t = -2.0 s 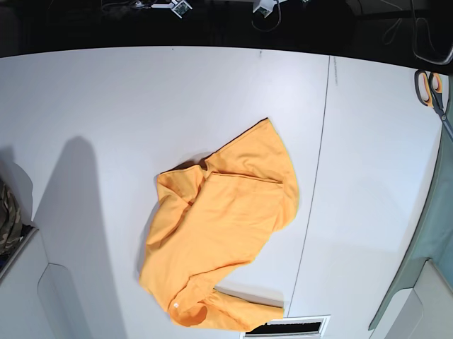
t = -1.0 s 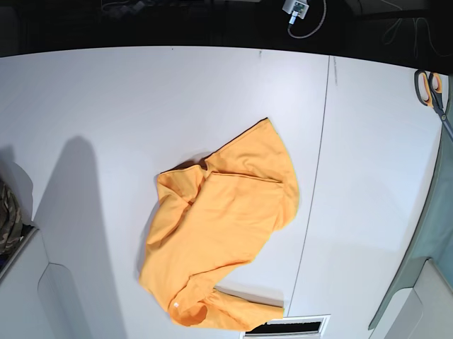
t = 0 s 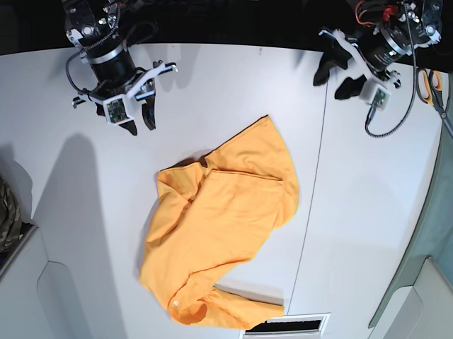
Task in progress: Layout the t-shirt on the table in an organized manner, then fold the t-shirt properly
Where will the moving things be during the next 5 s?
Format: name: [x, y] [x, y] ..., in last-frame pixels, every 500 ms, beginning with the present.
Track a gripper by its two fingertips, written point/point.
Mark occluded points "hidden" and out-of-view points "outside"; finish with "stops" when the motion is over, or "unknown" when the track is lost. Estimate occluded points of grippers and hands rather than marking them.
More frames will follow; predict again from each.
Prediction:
orange t-shirt: [219, 227] [219, 227] [219, 232] [199, 203] [177, 177] [160, 167] [160, 167] [160, 167] [160, 167] [171, 168] [192, 169]
robot's left gripper: [337, 106]/[315, 93] [309, 148]/[289, 138] [278, 168]/[269, 166] [283, 137]/[282, 136] [216, 70]/[216, 70] [255, 135]/[240, 124] [238, 213]/[217, 201] [214, 207]/[193, 197] [193, 206]/[192, 205] [215, 240]/[214, 239] [288, 266]/[288, 266]
robot's right gripper: [154, 138]/[140, 142] [151, 196]/[129, 195] [170, 203]/[152, 202] [136, 210]/[135, 210] [75, 191]/[75, 191] [82, 188]/[63, 183] [120, 175]/[102, 171] [122, 144]/[104, 140] [121, 145]/[103, 141] [117, 148]/[98, 145] [106, 155]/[79, 150]

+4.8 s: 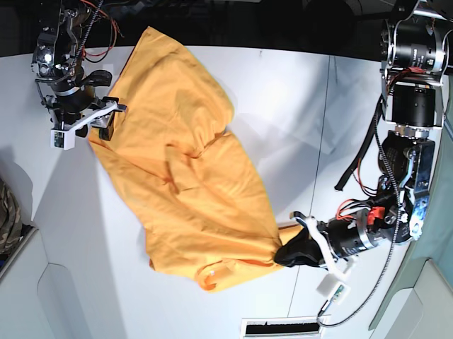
orange t-shirt: [190, 169] [196, 169] [198, 170] [201, 188] [204, 207] [209, 206] [214, 169] [218, 141] [218, 134] [218, 135] [212, 143]
robot's left gripper: [276, 265]/[276, 265] [294, 266]/[293, 265] [297, 266]/[296, 265] [340, 283]/[339, 282] [378, 316]/[377, 316] [355, 211]/[354, 210] [362, 167]/[361, 166] [343, 92]/[342, 91] [343, 89]/[343, 88] [344, 91]/[344, 91] [345, 95]/[345, 94]
robot's right gripper: [105, 153]/[85, 150] [124, 138]/[98, 132] [136, 129]/[123, 126] [106, 167]/[106, 167] [44, 277]/[43, 277] [61, 199]/[60, 199] [75, 151]/[74, 152] [102, 102]/[80, 103] [66, 206]/[43, 201] [110, 200]/[90, 195] [128, 205]/[127, 205]

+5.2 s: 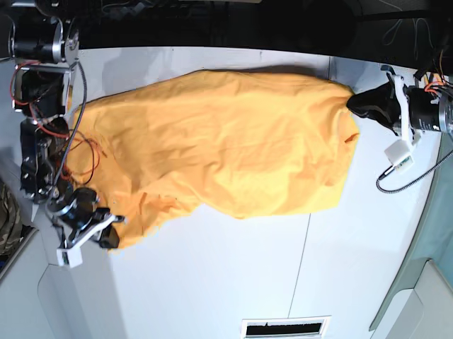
orange t-shirt: [209, 148] [217, 160] [215, 155] [218, 150] [218, 150] [218, 150] [213, 151] [209, 152] [212, 151] stops
robot's left gripper: [354, 116]/[354, 115] [366, 111]/[365, 110] [340, 108]/[329, 94] [378, 197]/[364, 184] [360, 201]/[347, 198] [325, 190]/[311, 186] [275, 175]/[261, 169] [268, 186]/[255, 176] [249, 136]/[238, 125] [344, 241]/[330, 237] [340, 176]/[327, 176]
robot's right gripper: [111, 256]/[111, 256] [67, 289]/[66, 289] [105, 176]/[84, 174] [118, 191]/[99, 185] [176, 189]/[155, 185] [185, 165]/[179, 165] [186, 165]/[179, 165] [183, 164]/[176, 164] stops

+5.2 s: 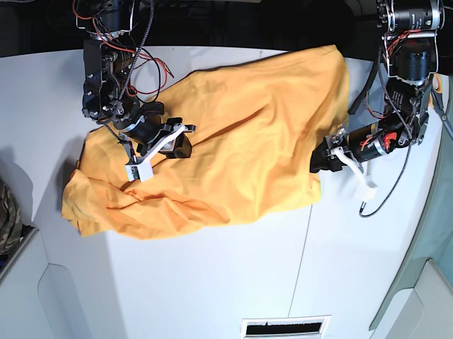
orange t-shirt: [213, 151] [214, 156] [208, 162] [194, 159] [189, 145] [190, 138] [190, 138] [190, 138] [206, 156] [217, 169] [225, 179]
robot's left gripper: [318, 172]/[306, 173] [296, 178]/[295, 178] [332, 249]/[331, 249] [230, 143]/[230, 141] [229, 146]/[217, 129] [284, 144]/[268, 130] [303, 161]/[284, 150] [281, 147]/[276, 144] [317, 236]/[316, 235] [344, 338]/[343, 338] [311, 307]/[294, 305]
robot's right gripper: [181, 165]/[173, 165] [181, 165]/[173, 165] [174, 159]/[173, 159] [178, 159]/[171, 159] [170, 159]/[158, 159] [167, 162]/[155, 162] [167, 161]/[155, 162] [167, 161]/[155, 162] [167, 161]/[154, 161] [167, 156]/[155, 157] [169, 146]/[157, 146]

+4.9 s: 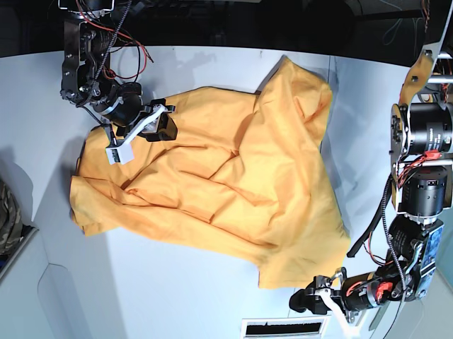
orange t-shirt: [225, 179] [225, 179] [225, 179] [225, 179] [222, 179] [220, 174] [220, 172] [219, 172] [219, 172] [219, 171] [215, 165]
robot's left gripper: [314, 313]/[296, 311] [342, 192]/[329, 186] [315, 112]/[301, 101] [291, 115]/[275, 103] [319, 157]/[318, 157] [357, 161]/[356, 161] [371, 163]/[359, 158] [364, 152]/[353, 147] [352, 102]/[337, 98] [307, 102]/[306, 102] [342, 115]/[341, 114]
robot's right gripper: [169, 146]/[157, 146] [147, 168]/[134, 169] [66, 155]/[49, 148] [97, 157]/[82, 149] [78, 163]/[77, 163] [49, 179]/[48, 179] [76, 163]/[62, 159] [26, 176]/[12, 167] [32, 171]/[20, 161] [53, 173]/[52, 172] [22, 163]/[22, 163]

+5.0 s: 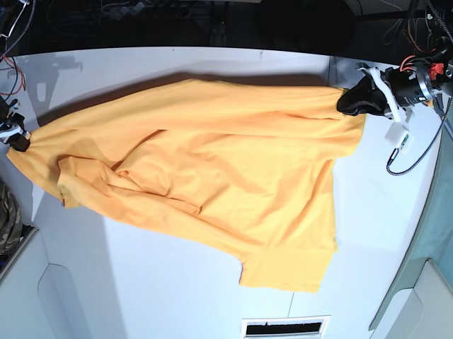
orange t-shirt: [215, 165] [222, 154] [224, 153] [226, 153] [228, 152] [216, 162] [212, 162] stops
robot's left gripper: [342, 115]/[341, 114] [369, 113]/[368, 112] [381, 127]/[380, 127] [383, 130]/[382, 130] [408, 153]/[407, 152] [394, 210]/[393, 210] [398, 214]/[391, 212] [411, 180]/[405, 180] [348, 142]/[339, 140] [389, 153]/[380, 155] [376, 173]/[366, 177]
robot's right gripper: [22, 163]/[22, 163] [37, 122]/[25, 115] [49, 176]/[32, 173] [117, 158]/[97, 164] [75, 198]/[74, 198] [51, 194]/[45, 196] [63, 216]/[43, 218] [87, 234]/[70, 230] [98, 221]/[89, 220] [108, 234]/[102, 232] [129, 210]/[117, 207]

